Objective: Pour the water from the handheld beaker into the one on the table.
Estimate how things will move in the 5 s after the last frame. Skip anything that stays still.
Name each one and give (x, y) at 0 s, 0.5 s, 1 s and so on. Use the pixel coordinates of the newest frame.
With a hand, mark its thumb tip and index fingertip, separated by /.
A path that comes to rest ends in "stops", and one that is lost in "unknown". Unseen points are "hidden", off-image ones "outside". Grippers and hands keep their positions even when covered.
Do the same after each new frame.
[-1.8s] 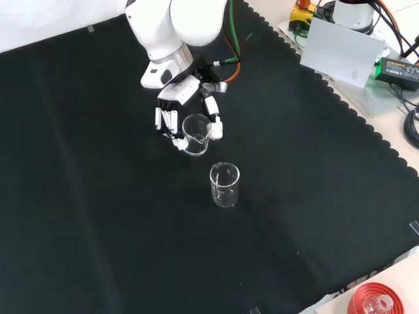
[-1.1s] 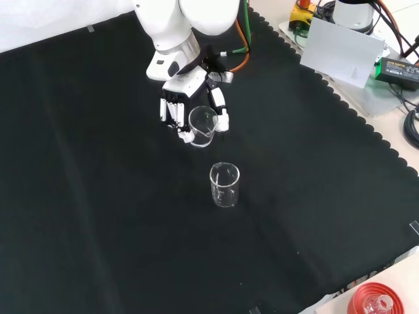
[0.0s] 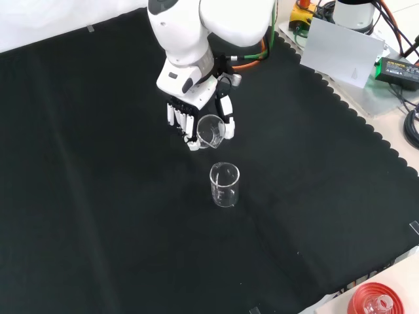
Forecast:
clear glass beaker: (210, 132) (213, 136) (215, 139) (216, 141) (216, 143) (217, 144) (218, 146) (218, 146) (218, 147) (217, 146) (215, 144)
white five-fingered robot hand: (228, 136)/(196, 148) (231, 141)/(198, 153) (232, 144)/(200, 156) (233, 146)/(200, 157) (233, 147)/(200, 159) (234, 148)/(200, 160) (234, 149)/(201, 162) (234, 150)/(201, 163) (234, 150)/(202, 164) (233, 148)/(201, 163) (232, 146)/(200, 161)

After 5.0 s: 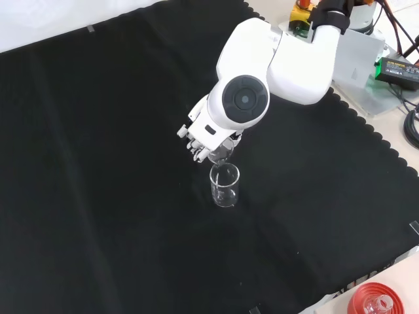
white five-fingered robot hand: (232, 146)/(200, 161) (233, 144)/(201, 161) (234, 144)/(203, 161) (235, 144)/(204, 162) (234, 144)/(205, 162) (234, 144)/(205, 162) (234, 143)/(205, 162) (234, 143)/(205, 162) (236, 144)/(209, 165) stops

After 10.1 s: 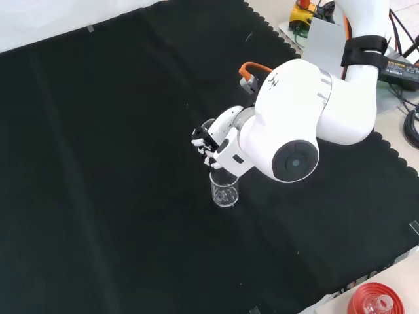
clear glass beaker: (219, 145) (219, 145) (219, 144) (219, 143) (218, 142) (217, 142) (216, 141) (216, 141) (215, 141) (217, 137) (218, 133)
white five-fingered robot hand: (235, 144)/(212, 168) (235, 144)/(212, 168) (235, 143)/(212, 167) (235, 142)/(211, 166) (234, 142)/(210, 165) (233, 141)/(209, 164) (232, 141)/(209, 164) (232, 141)/(208, 164) (231, 141)/(208, 164) (234, 137)/(206, 157) (236, 133)/(202, 150)

